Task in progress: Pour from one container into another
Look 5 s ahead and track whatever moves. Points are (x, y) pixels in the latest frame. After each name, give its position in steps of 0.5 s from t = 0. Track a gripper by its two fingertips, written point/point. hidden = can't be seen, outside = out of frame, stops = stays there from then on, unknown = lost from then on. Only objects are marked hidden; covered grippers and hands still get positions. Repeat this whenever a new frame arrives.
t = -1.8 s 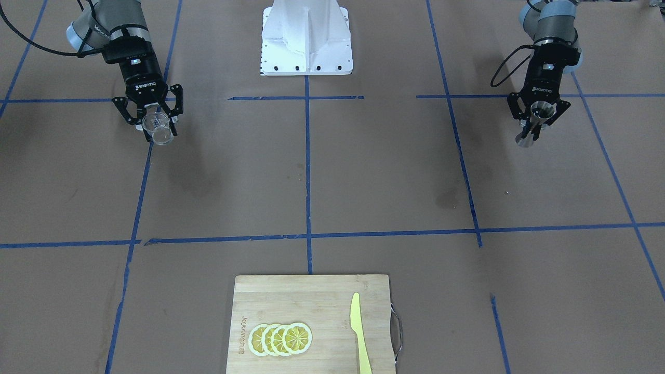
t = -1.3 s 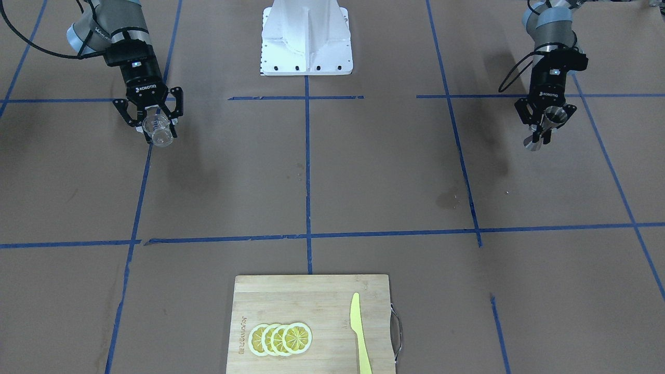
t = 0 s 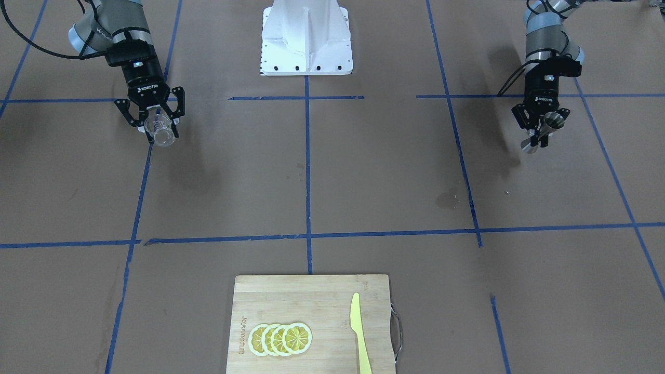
steel jigger: (542, 133) (537, 134) (531, 134) (525, 135) stops
robot's left gripper: (540, 148)/(532, 147) (533, 149)/(525, 148) (527, 150)/(519, 149) (524, 150)/(516, 149) (524, 150)/(514, 148) (535, 147)/(504, 142) (527, 143)/(495, 136) (532, 135)/(499, 128) (527, 133)/(496, 124) (535, 125)/(504, 114) (565, 118)/(533, 109)

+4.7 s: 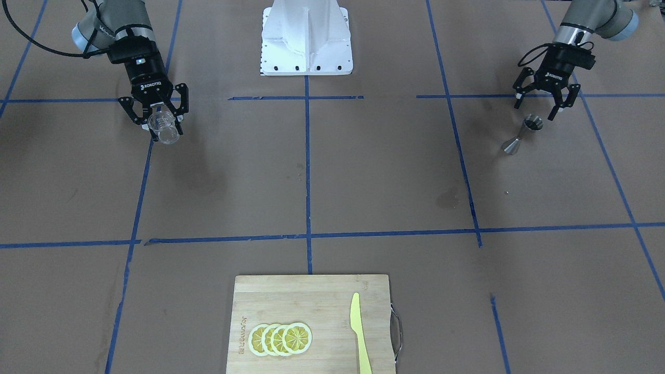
clear glass cup: (163, 126) (162, 127) (161, 127) (158, 131) (154, 139) (150, 146) (147, 154) (145, 156) (141, 157) (137, 158) (134, 158)
robot's left gripper: (547, 121)/(516, 110) (581, 121)/(548, 113) (606, 162)/(568, 155) (652, 203)/(608, 195) outside/(649, 190) outside/(645, 169) outside/(641, 152) stops
robot's right gripper: (181, 134)/(159, 140) (181, 135)/(159, 141) (180, 136)/(158, 142) (177, 139)/(156, 144) (167, 152)/(146, 157) (162, 162)/(142, 166) (162, 165)/(142, 169) (161, 167)/(141, 171) (159, 168)/(139, 171) (160, 164)/(130, 169) (161, 160)/(124, 167)

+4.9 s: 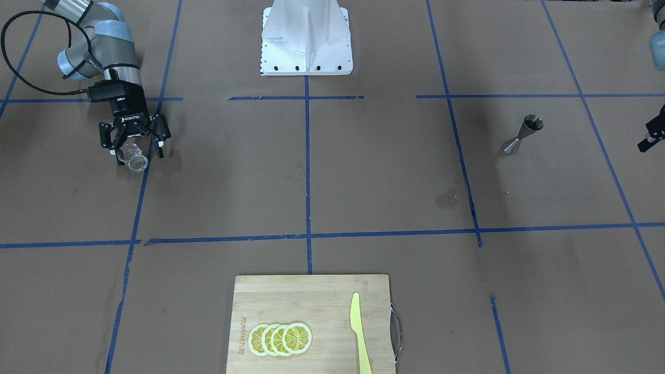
robot's left gripper: outside/(642, 151) outside/(642, 149) outside/(642, 148) outside/(642, 148) outside/(647, 152) outside/(660, 158) outside/(664, 150) outside/(657, 128) outside/(657, 116) stops
robot's right gripper: (161, 160)/(124, 167) (159, 159)/(122, 167) (151, 148)/(116, 157) (144, 130)/(110, 141) (121, 117)/(87, 128) (69, 135)/(34, 144) outside outside outside outside outside

